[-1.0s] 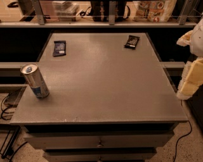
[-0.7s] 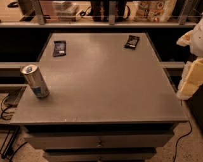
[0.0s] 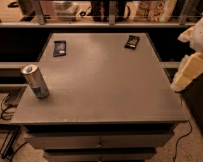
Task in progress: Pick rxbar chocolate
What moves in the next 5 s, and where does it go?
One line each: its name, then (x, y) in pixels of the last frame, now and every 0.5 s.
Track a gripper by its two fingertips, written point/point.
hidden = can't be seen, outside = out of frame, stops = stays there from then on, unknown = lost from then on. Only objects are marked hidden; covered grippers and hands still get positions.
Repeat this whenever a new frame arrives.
robot gripper: (175, 88)/(179, 39) (162, 76)/(174, 34) (148, 63)/(167, 28) (146, 60)/(165, 27) (145, 59)/(165, 26) (142, 55)/(164, 25) (138, 51)/(159, 25) (131, 47)/(152, 25) (124, 46)/(142, 26) (124, 47)/(142, 27) (121, 47)/(140, 29)

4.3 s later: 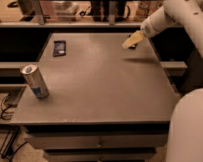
black chocolate rxbar: (132, 42) (132, 42) (132, 42) (132, 42) (132, 42) (132, 42) (131, 41) (130, 40) (130, 40) (133, 20) (135, 2)
robot gripper: (124, 47)/(143, 27) (122, 47)/(140, 28) (119, 48)/(138, 30) (119, 48)/(136, 31) (121, 46)/(134, 33) (123, 45)/(133, 35) (124, 44)/(131, 37) (126, 44)/(130, 39) (126, 44)/(130, 39) (129, 24)/(133, 18) (133, 4)/(135, 0)

